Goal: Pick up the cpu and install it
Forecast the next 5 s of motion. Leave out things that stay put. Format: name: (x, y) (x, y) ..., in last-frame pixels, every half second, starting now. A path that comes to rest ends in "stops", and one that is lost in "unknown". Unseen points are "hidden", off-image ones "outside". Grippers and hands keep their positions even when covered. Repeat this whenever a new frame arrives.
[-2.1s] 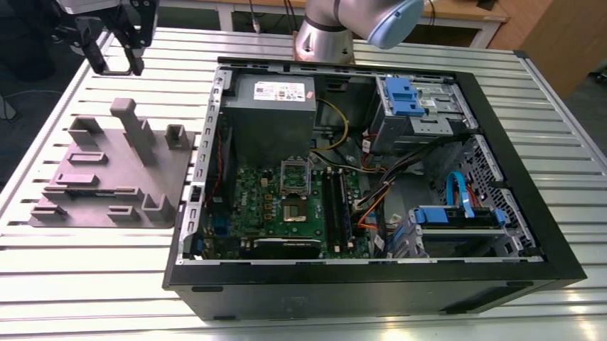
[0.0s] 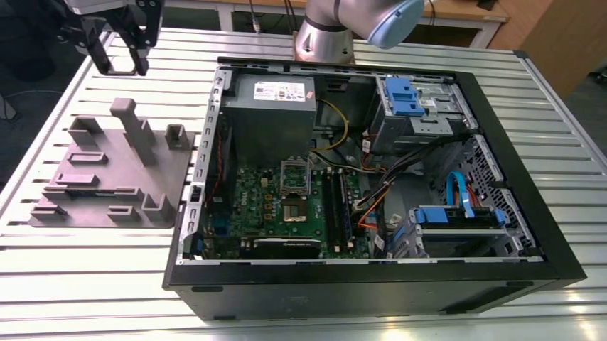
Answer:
square silver CPU: (121, 65) (123, 65) (124, 65) (125, 65) (127, 65) (128, 65) (129, 65) stops

